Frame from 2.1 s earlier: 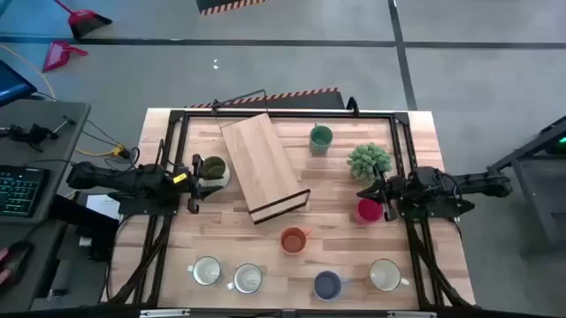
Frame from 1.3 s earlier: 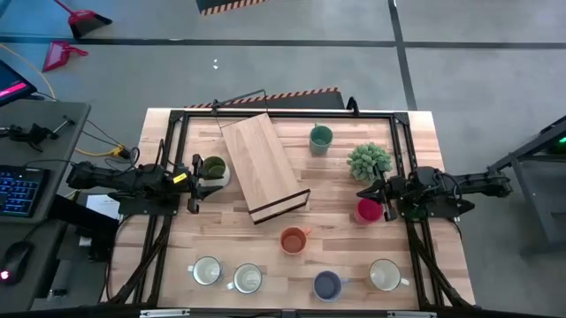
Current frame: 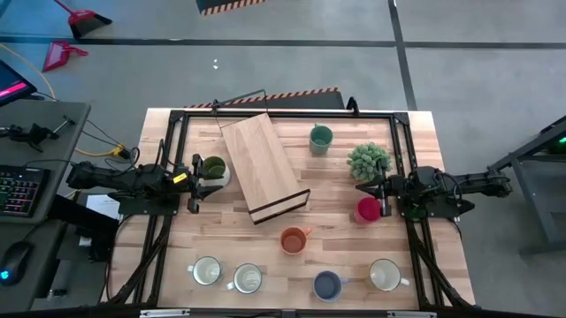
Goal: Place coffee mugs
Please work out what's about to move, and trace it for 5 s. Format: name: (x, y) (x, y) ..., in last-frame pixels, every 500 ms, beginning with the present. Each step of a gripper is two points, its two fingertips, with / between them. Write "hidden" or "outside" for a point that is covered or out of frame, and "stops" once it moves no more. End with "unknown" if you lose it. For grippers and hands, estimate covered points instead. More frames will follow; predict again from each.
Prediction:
robot's left gripper: (224, 178)/(224, 186) (224, 177)/(223, 185) (223, 176)/(223, 185) (210, 157)/(210, 166) (207, 145)/(209, 154) (216, 152)/(220, 160) (216, 169)/(220, 176) (217, 173)/(222, 180) (218, 177)/(223, 184) (220, 181)/(221, 183) (219, 182)/(220, 183)
robot's right gripper: (355, 188)/(355, 188) (355, 188)/(355, 188) (355, 188)/(355, 188) (357, 179)/(357, 179) (358, 177)/(358, 177) (359, 166)/(360, 165) (357, 171)/(357, 169) (356, 175)/(357, 172) (356, 179)/(356, 176) stops

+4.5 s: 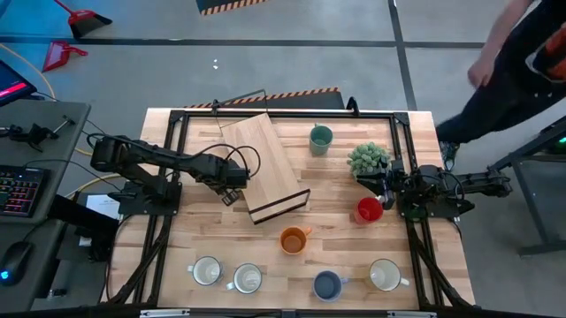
robot's left gripper: (220, 181)/(221, 182) (219, 181)/(220, 181) (234, 152)/(234, 152) (245, 147)/(246, 148) (243, 136)/(243, 136) (244, 136)/(245, 136) (244, 137)/(245, 137) (244, 139)/(245, 139) (246, 139)/(249, 140) (243, 138)/(250, 142) (241, 128)/(249, 132)

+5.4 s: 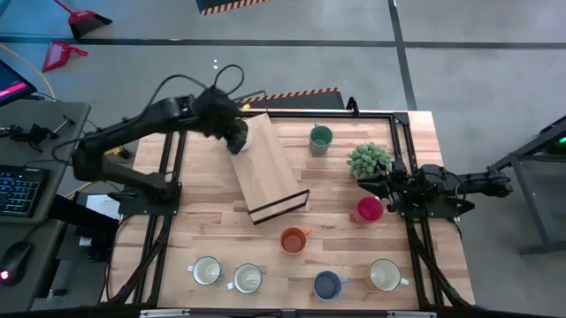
teal green mug: (320, 140) (320, 140) (320, 140) (320, 140) (320, 140) (320, 140) (320, 140) (320, 140) (320, 140) (319, 141) (309, 144)
robot's left gripper: (240, 130)/(245, 137) (216, 177)/(217, 187) (221, 191)/(220, 200) (226, 194)/(223, 202) stops
robot's right gripper: (358, 184)/(357, 182) (360, 182)/(359, 180) (367, 164)/(366, 162) (372, 139)/(373, 137) (358, 120)/(361, 117) (339, 125)/(341, 123) (323, 128)/(326, 124) (326, 131)/(329, 128) (325, 139)/(330, 136) (323, 141)/(326, 140) (314, 138)/(314, 138)

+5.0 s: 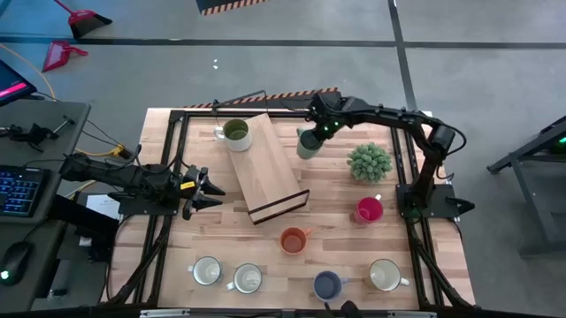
teal green mug: (309, 144) (290, 150) (272, 170) (279, 178) (284, 182) stops
robot's right gripper: (314, 138)/(314, 138) (299, 133)/(299, 133) (276, 160)/(276, 160) (283, 171)/(283, 171) (292, 175)/(292, 175) (292, 176)/(292, 176) (290, 180)/(290, 180) (289, 182)/(291, 180) (286, 182)/(290, 177) (283, 177)/(287, 172) (266, 190)/(269, 187)

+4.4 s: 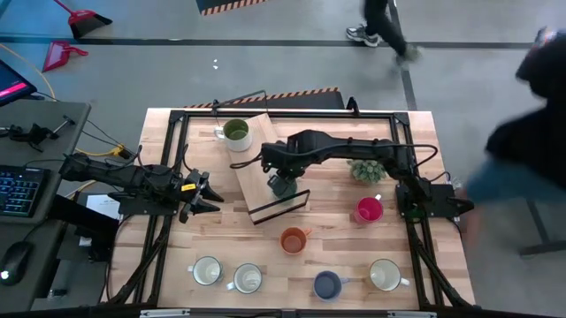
robot's left gripper: (224, 202)/(221, 210) (224, 202)/(221, 210) (224, 202)/(221, 210) (224, 202)/(221, 210) (224, 202)/(221, 210) (224, 202)/(221, 210) (224, 202)/(221, 210) (224, 202)/(221, 210) (224, 202)/(221, 210) (226, 194)/(224, 202) (226, 189)/(224, 196)
robot's right gripper: (286, 176)/(290, 172) (265, 188)/(268, 183) (261, 196)/(262, 194) (264, 196)/(266, 195) (267, 197)/(268, 195) (271, 196)/(272, 195) (275, 196)/(277, 195) (265, 200)/(266, 199) (258, 182)/(258, 180) (315, 157)/(315, 154) (337, 167)/(337, 165)

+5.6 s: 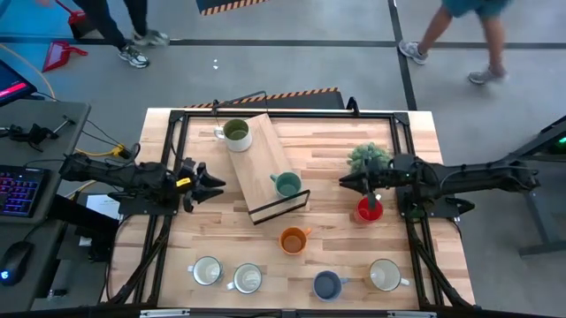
white enamel mug: (206, 270) (206, 270) (206, 270) (206, 270) (206, 270) (206, 270) (206, 270) (206, 270) (208, 269) (210, 259) (216, 218)
robot's left gripper: (226, 184)/(225, 192) (226, 178)/(224, 184) (219, 179)/(217, 187) (221, 219)/(220, 227) (209, 245)/(210, 254) (204, 252)/(205, 261) (205, 252)/(207, 261) (208, 252)/(210, 261) (209, 251)/(211, 260) (211, 250)/(211, 250) (202, 215)/(202, 216)

